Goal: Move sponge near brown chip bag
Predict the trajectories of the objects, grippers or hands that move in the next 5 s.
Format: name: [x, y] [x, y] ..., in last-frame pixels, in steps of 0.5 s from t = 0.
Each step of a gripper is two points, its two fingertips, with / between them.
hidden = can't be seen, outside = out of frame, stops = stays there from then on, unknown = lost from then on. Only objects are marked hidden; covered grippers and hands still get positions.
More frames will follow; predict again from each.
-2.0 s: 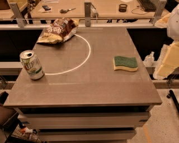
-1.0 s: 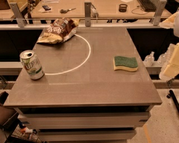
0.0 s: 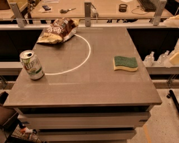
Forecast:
green and yellow sponge: [126, 64] [126, 64] [126, 64] [126, 64] [126, 64] [126, 64] [126, 64] [126, 64] [124, 64] [123, 63] [121, 60]
robot gripper: [164, 22]/[166, 65] [160, 33]/[159, 73] [155, 40]/[152, 77] [148, 43]/[145, 76] [141, 44]/[140, 75] [135, 45]/[135, 75] [131, 48]/[132, 77] [128, 51]/[129, 76] [124, 56]/[124, 70] [123, 56]/[123, 69] [122, 53]/[121, 65]

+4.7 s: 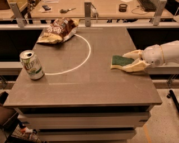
green and yellow sponge: [123, 63] [121, 58] [119, 53] [115, 46] [107, 36] [95, 31] [87, 27] [83, 27] [79, 32] [78, 37] [77, 37]
robot gripper: [123, 56]/[123, 69] [121, 51]/[120, 63] [119, 46]/[118, 58] [116, 39]/[114, 51] [110, 29]/[107, 41] [98, 26]/[95, 36] [90, 22]/[86, 31] [85, 22]/[82, 31] [82, 27]/[78, 36] [80, 32]/[76, 40] [79, 32]/[76, 41]

